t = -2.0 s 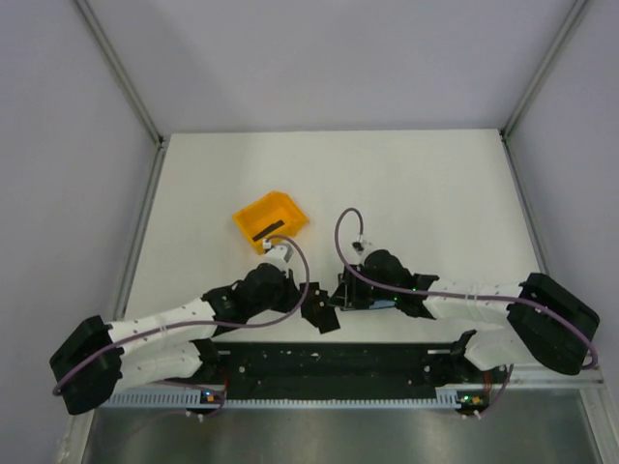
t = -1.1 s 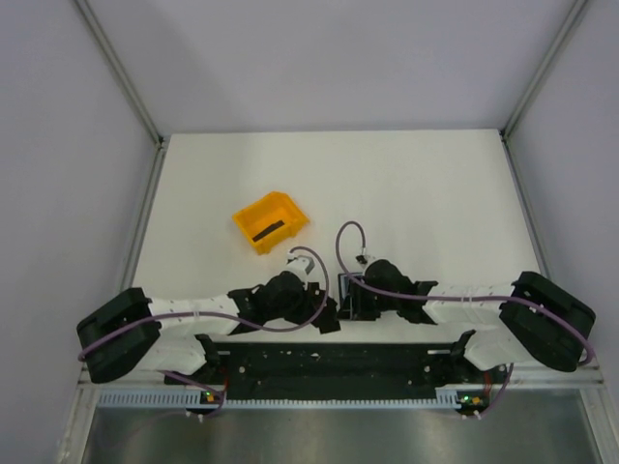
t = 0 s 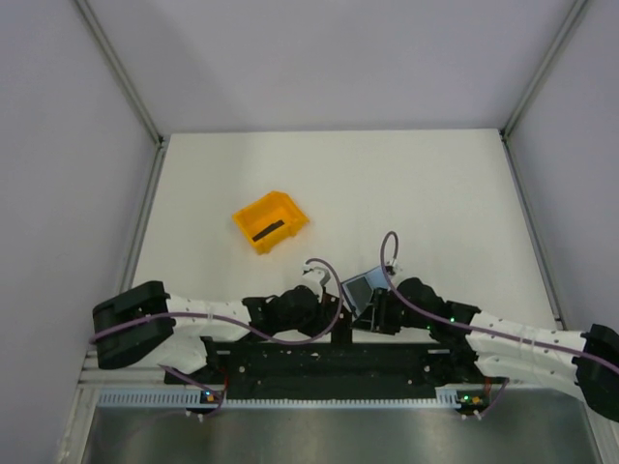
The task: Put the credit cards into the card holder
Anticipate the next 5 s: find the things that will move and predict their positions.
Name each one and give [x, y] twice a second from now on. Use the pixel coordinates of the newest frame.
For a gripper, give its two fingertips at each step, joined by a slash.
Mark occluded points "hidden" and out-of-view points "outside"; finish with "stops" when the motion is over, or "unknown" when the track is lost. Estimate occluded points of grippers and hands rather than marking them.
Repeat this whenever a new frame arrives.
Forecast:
black credit card: [341, 327] [342, 326] [343, 325] [345, 324] [355, 305] [356, 294] [342, 282] [329, 272] [329, 278] [331, 282] [333, 281]
black credit card: [329, 311] [329, 311] [330, 311] [330, 310] [317, 292] [312, 286] stops
robot's left gripper: [332, 326]/[332, 326] [333, 326]/[333, 326] [333, 326]/[333, 326] [333, 325]/[333, 325] [323, 313]/[323, 313] [295, 270]/[301, 271] [302, 261]/[315, 267] [316, 271]/[321, 276] [324, 278]/[324, 278] [325, 283]/[325, 283] [327, 282]/[327, 282]
robot's right gripper: [351, 326]/[358, 327] [357, 340]/[366, 343] [347, 343]/[355, 346] [349, 338]/[349, 338] [360, 315]/[360, 315] [360, 314]/[360, 314] [343, 289]/[343, 289] [336, 291]/[336, 291] [335, 292]/[338, 289] [337, 283]/[339, 280] [335, 279]/[335, 278]

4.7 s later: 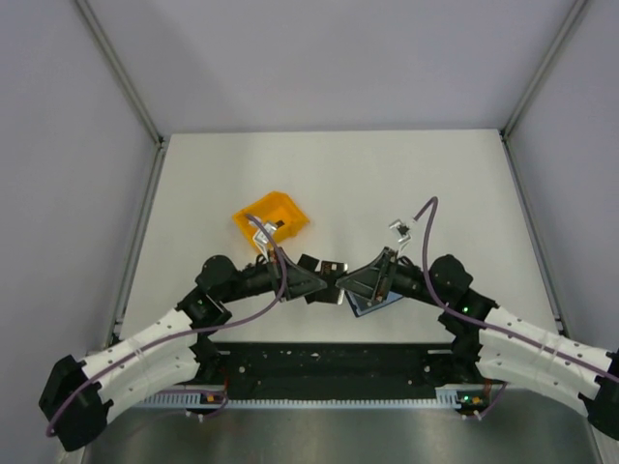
black credit card: [332, 282] [334, 280] [345, 267] [395, 266] [401, 277] [401, 276] [398, 277] [393, 278] stops
robot's left gripper: [327, 282]/[327, 282] [327, 282]/[327, 282] [322, 275]/[326, 280] [319, 291]/[326, 293] [324, 300]/[324, 300] [325, 300]/[325, 300] [326, 300]/[326, 300] [326, 300]/[326, 300] [339, 299]/[339, 299] [371, 289]/[371, 289] [378, 286]/[378, 286]
robot's right gripper: [336, 281]/[338, 278] [333, 280]/[333, 279] [345, 266]/[345, 266] [395, 270]/[395, 270] [400, 274]/[400, 274] [405, 272]/[405, 272] [400, 274]/[400, 274] [388, 275]/[388, 275] [389, 273]/[389, 273] [402, 273]/[402, 273] [395, 277]/[395, 277]

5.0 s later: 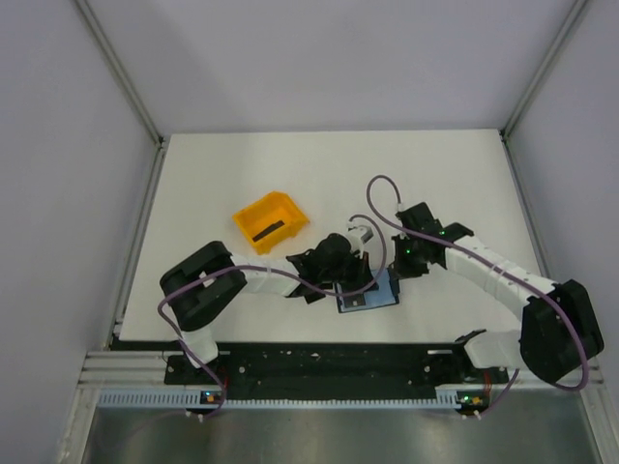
blue card holder: [368, 290] [366, 290] [364, 291] [362, 291] [362, 291] [362, 291] [360, 292] [358, 293] stops
black credit card: [394, 279] [394, 282] [392, 283] [393, 278] [394, 270] [386, 285] [380, 289] [373, 291] [364, 292] [355, 294] [353, 293]
robot's left gripper: [378, 286]/[378, 286] [378, 288]/[378, 288] [375, 286]/[375, 286] [360, 289]/[360, 289] [359, 290]/[359, 290] [359, 290]/[359, 290] [359, 290]/[359, 290] [357, 286]/[357, 286] [341, 277]/[341, 277] [312, 283]/[312, 283] [317, 290]/[317, 290]
robot's right gripper: [395, 277]/[395, 277] [394, 281]/[394, 281] [394, 280]/[394, 280] [392, 280]/[392, 280] [393, 266]/[393, 266] [383, 285]/[383, 285] [377, 289]/[377, 289] [371, 287]/[371, 287] [365, 284]/[365, 284] [347, 297]/[347, 297] [352, 280]/[352, 280]

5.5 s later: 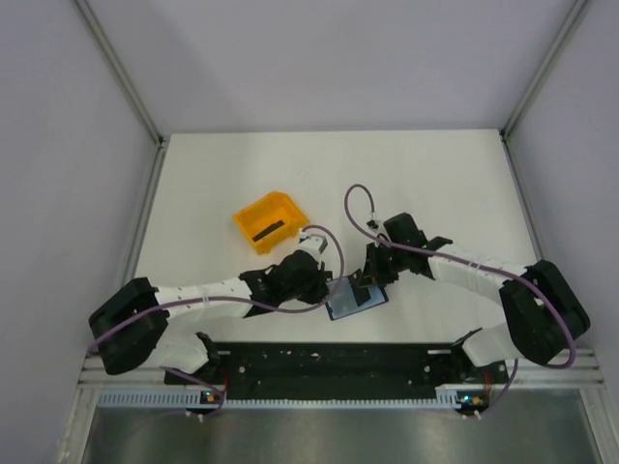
robot's right gripper: [359, 285]/[359, 285] [357, 289]/[357, 289] [355, 290]/[355, 290] [353, 288]/[353, 288] [352, 288]/[352, 288] [357, 284]/[357, 284] [357, 285]/[357, 285] [350, 286]/[350, 286] [347, 289]/[348, 290] [355, 289]/[367, 289] [367, 292]/[367, 292]

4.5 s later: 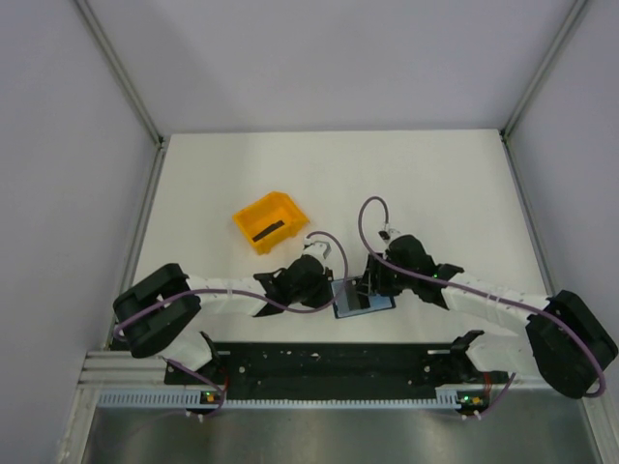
robot's right gripper: [356, 289]/[368, 289] [367, 292]/[367, 292] [352, 291]/[352, 291] [370, 277]/[376, 277] [391, 281]/[408, 283] [388, 286]/[401, 288] [388, 285]/[395, 286] [388, 286]/[393, 287] [391, 280]/[391, 280] [373, 279]/[373, 279] [349, 288]/[349, 288]

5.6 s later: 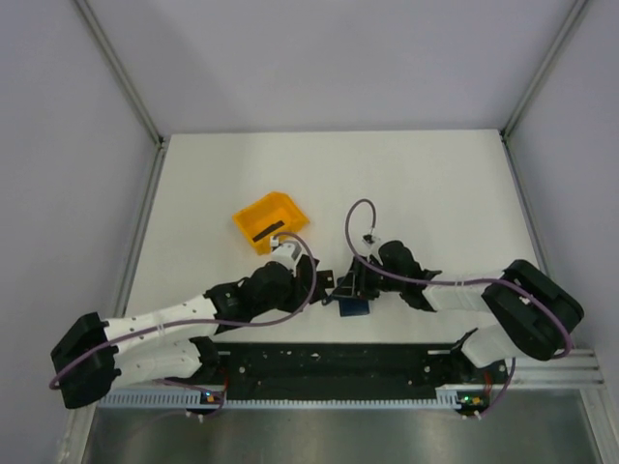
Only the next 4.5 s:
blue card holder: [354, 295] [354, 294] [355, 294] [355, 294] [357, 293] [367, 284] [379, 273] [398, 295] [390, 285] [387, 279]
robot's left gripper: [310, 296]/[310, 296] [326, 282]/[326, 282] [356, 288]/[356, 288] [342, 299]/[342, 299] [347, 298]/[347, 298] [349, 298]/[349, 298] [330, 302]/[330, 302] [311, 285]/[311, 285] [288, 280]/[288, 280] [279, 279]/[279, 279]
robot's right gripper: [333, 293]/[340, 294] [359, 268]/[370, 269] [377, 288]/[390, 290] [375, 290]/[389, 291] [365, 298]/[379, 300] [361, 295]/[365, 296] [381, 269]/[382, 269] [402, 294]/[403, 293] [394, 282]/[394, 282] [384, 277]/[384, 277]

